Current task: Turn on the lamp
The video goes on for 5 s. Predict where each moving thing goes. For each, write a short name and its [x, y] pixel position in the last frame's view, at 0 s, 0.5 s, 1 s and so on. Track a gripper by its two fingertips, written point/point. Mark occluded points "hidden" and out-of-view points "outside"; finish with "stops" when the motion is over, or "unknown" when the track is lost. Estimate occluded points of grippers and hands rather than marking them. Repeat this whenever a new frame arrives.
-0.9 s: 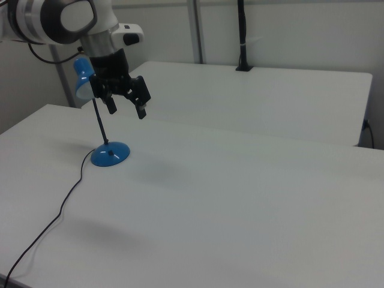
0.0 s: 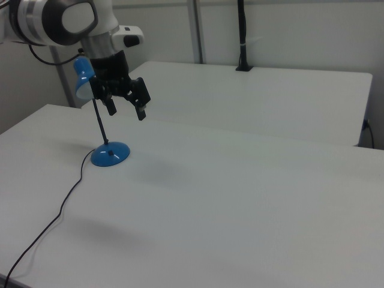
gripper: [142, 118]/[116, 114] [143, 118]/[115, 115] [140, 130]/[110, 131] [122, 137]/[113, 137] [116, 147]/[116, 147] [112, 148]/[112, 148] stops

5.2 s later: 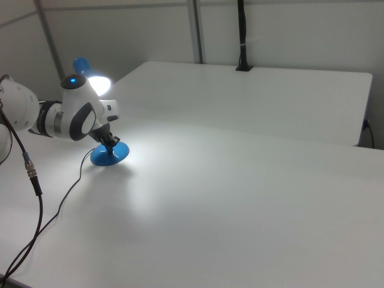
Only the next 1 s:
gripper: [111, 149]/[111, 149] [103, 160]/[102, 160] [112, 146]/[94, 141]

